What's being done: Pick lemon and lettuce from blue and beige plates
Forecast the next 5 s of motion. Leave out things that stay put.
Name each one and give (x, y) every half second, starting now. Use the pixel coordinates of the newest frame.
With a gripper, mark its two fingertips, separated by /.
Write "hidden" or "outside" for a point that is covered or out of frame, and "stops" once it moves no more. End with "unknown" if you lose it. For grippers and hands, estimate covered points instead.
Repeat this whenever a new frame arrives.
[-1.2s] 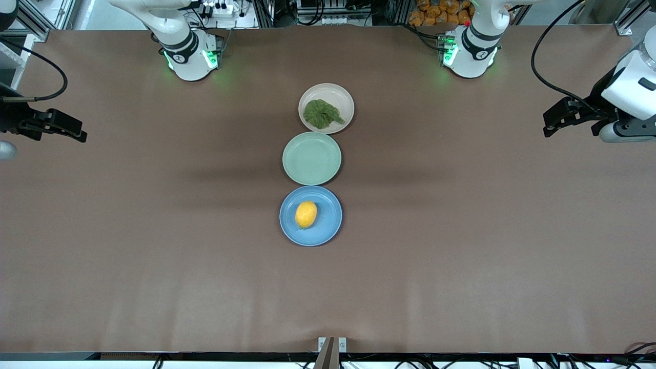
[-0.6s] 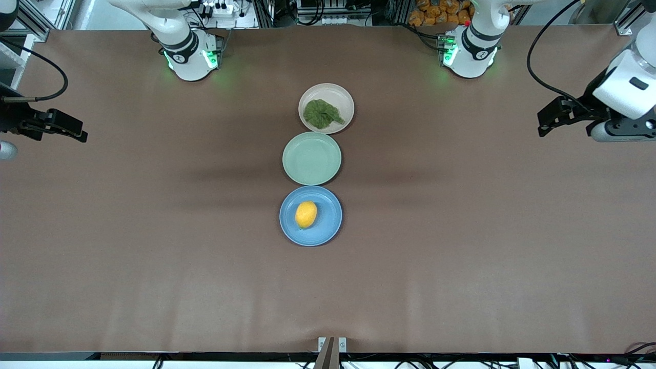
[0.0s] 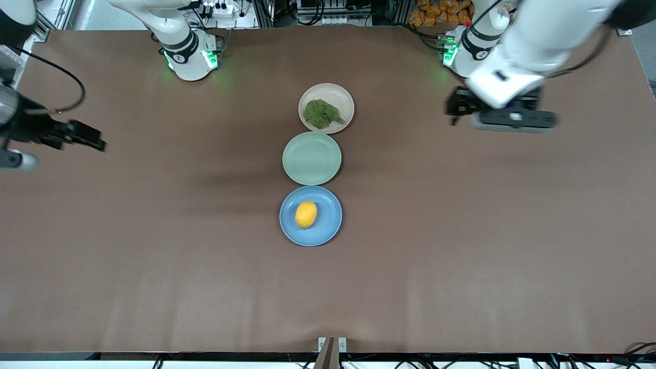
yellow lemon: (305, 214) (305, 214) (305, 214) (305, 214) (305, 214) (305, 215) (297, 220) (289, 226) (259, 223) (213, 214) (188, 207)
green lettuce leaf: (323, 114) (323, 114) (323, 114) (323, 114) (323, 114) (323, 114) (325, 117) (327, 120) (342, 134) (408, 169) (456, 195)
robot's left gripper: (454, 123)/(496, 125) (368, 115)/(405, 115) (317, 107)/(347, 103) (312, 103)/(338, 98) (316, 107)/(340, 102) (318, 108)/(338, 105) (321, 110)/(333, 108) (325, 114)/(326, 114) (335, 125)/(336, 125) (404, 162)/(405, 162) (474, 190)/(475, 190)
robot's right gripper: (64, 146)/(103, 147) (155, 189)/(186, 199) (239, 207)/(265, 221) (276, 207)/(301, 220) (289, 209)/(313, 221) (294, 208)/(316, 219) (298, 213)/(314, 220) (291, 222)/(307, 230) (250, 220)/(268, 226) (204, 215)/(222, 219) (170, 206)/(187, 209)

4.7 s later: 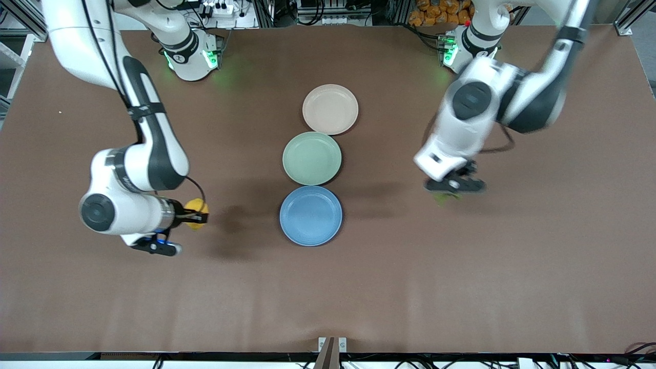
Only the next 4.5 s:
yellow lemon: (196, 213) (183, 203) (173, 196) stops
green lettuce leaf: (447, 190) (463, 199) (475, 208) (473, 210) stops
robot's left gripper: (442, 179)/(443, 179) (484, 197)/(485, 197) (474, 204)/(475, 204) (469, 206)/(477, 208) (469, 206)/(499, 212) (497, 180)/(535, 187) (529, 147)/(575, 152) (553, 132)/(600, 135) (566, 134)/(613, 134) (563, 134)/(610, 134)
robot's right gripper: (186, 213)/(205, 216) (169, 201)/(186, 202) (163, 195)/(180, 196) (157, 193)/(182, 195) (140, 196)/(167, 197) (89, 189)/(121, 190) (49, 176)/(88, 175) (45, 157)/(87, 155) (50, 156)/(92, 153) (51, 155)/(92, 152)

